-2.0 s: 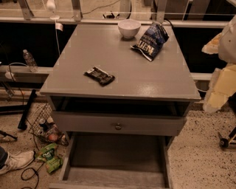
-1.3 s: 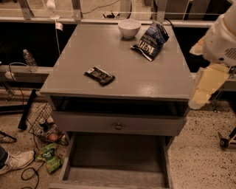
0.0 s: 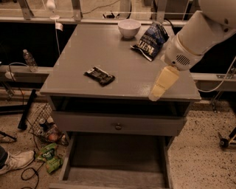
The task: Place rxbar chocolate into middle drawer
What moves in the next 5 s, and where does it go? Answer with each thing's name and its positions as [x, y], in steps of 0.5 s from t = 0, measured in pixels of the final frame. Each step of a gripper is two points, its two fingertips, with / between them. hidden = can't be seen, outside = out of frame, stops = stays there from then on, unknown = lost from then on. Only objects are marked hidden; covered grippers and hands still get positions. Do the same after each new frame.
black rxbar chocolate bar: [100, 76] [100, 76] [100, 76] [100, 76] [100, 76] [100, 75] [103, 73] [105, 72] [105, 71] [109, 72] [121, 73]
robot gripper with yellow fingers: [152, 99]/[162, 58] [124, 90]/[137, 56] [103, 88]/[117, 56] [92, 84]/[108, 54] [86, 80]/[101, 52] [89, 79]/[101, 57] [95, 75]/[100, 66] [97, 74]/[100, 67] [98, 73]/[101, 67] [102, 74]/[104, 67] [113, 76]/[116, 66]

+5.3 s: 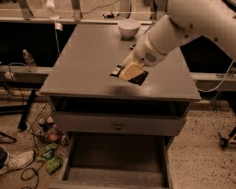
black rxbar chocolate bar: [129, 75] [128, 76] [126, 85] [124, 103] [125, 119] [128, 124] [127, 133] [126, 145] [124, 156] [123, 160] [121, 164]
robot gripper with yellow fingers: [121, 78]/[123, 66] [120, 80]/[122, 67] [118, 89]/[119, 75] [117, 108]/[116, 92] [120, 124]/[118, 109] [122, 129]/[121, 113] [122, 138]/[122, 123] [121, 150]/[121, 135] [120, 161]/[120, 147] [118, 164]/[119, 150] [117, 167]/[118, 153]

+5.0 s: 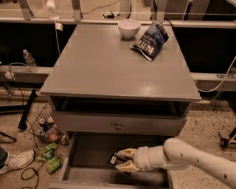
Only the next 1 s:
black rxbar chocolate bar: [121, 164] [121, 166] [122, 174]
robot gripper with yellow fingers: [117, 167]/[118, 153] [117, 172]/[119, 151] [119, 185]/[122, 144]

